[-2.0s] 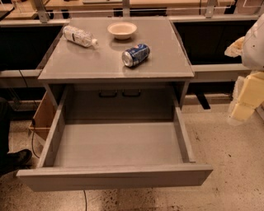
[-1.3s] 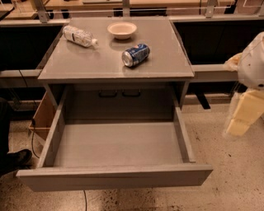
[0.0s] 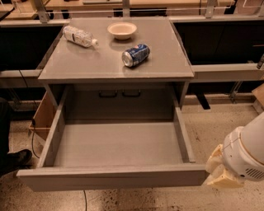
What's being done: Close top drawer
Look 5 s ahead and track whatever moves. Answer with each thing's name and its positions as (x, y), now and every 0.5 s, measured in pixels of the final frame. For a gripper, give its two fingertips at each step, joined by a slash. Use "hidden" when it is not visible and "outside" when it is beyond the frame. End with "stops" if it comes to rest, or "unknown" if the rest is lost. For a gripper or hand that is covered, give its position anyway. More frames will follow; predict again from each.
gray top drawer: (118, 135) (118, 135) (118, 135) (118, 135) (118, 135) (118, 135) (118, 134) (118, 127) (118, 121) (118, 116) (118, 112)
yellow-fingered robot gripper: (207, 183)/(207, 168) (204, 182)/(204, 175) (196, 197)/(197, 190) (186, 207)/(188, 200) (176, 204)/(178, 197) (172, 192)/(173, 185) (172, 190)/(172, 183) (169, 182)/(170, 176) (163, 170)/(165, 164) (158, 163)/(160, 158) (156, 156)/(158, 151)

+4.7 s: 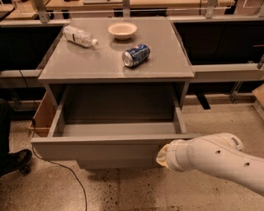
gray top drawer: (118, 114) (118, 111) (118, 107) (118, 106) (118, 105) (118, 102) (118, 99) (118, 97) (118, 94) (118, 92) (118, 89)
yellow-fingered robot gripper: (157, 160)/(158, 155) (156, 153)/(157, 149) (155, 146)/(156, 142) (153, 144)/(155, 139) (152, 141)/(154, 137) (151, 138)/(153, 134) (149, 135)/(151, 131) (148, 132)/(150, 127) (146, 128)/(148, 124) (144, 124)/(147, 120) (143, 119)/(145, 115)

